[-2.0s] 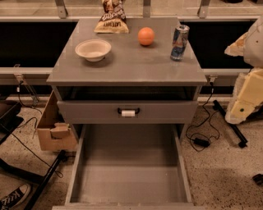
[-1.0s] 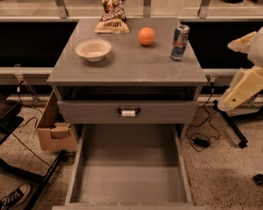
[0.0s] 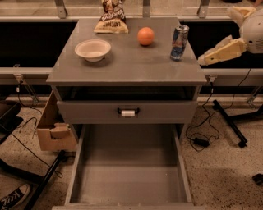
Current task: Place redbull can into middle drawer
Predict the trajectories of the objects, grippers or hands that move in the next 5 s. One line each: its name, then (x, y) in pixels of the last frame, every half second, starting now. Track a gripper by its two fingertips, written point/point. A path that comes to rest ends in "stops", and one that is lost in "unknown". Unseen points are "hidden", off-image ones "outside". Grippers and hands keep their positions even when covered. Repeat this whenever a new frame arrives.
blue and silver Red Bull can: (180, 43) (180, 43) (180, 43) (180, 43) (180, 43) (180, 43) (180, 43) (177, 43) (175, 44) (176, 40) (178, 31)
robot gripper with yellow fingers: (199, 62)/(227, 10) (197, 59)/(226, 11) (189, 50)/(222, 12) (184, 44)/(219, 15) (177, 43)/(211, 19) (170, 44)/(201, 24) (164, 47)/(194, 27) (163, 43)/(180, 32) (166, 41)/(173, 35) (167, 36)/(175, 29) (168, 29)/(176, 19)

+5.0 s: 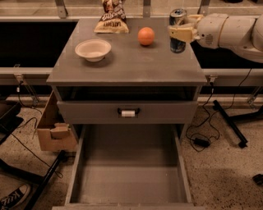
blue and silver Red Bull can: (178, 31) (176, 31) (171, 43) (165, 63) (161, 79) (154, 92) (140, 115) (128, 135) (121, 145) (116, 151) (112, 154)
robot gripper with yellow fingers: (168, 29)/(176, 19) (165, 29)/(174, 18) (160, 42)/(170, 30) (154, 64)/(165, 49) (150, 80)/(159, 66) (143, 93)/(152, 81) (131, 117)/(140, 105) (120, 135)/(128, 125) (114, 146)/(121, 136) (109, 153)/(116, 143) (106, 155)/(113, 146)

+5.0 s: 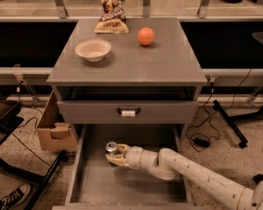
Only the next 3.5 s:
blue and silver Red Bull can: (112, 154) (113, 158) (114, 163) (115, 165) stops
robot gripper with yellow fingers: (106, 155)/(113, 146) (105, 162)/(115, 142) (105, 169)/(118, 139) (105, 173)/(119, 136) (107, 172)/(120, 135) (113, 181)/(122, 140) (117, 188)/(122, 144) (120, 178)/(127, 133)

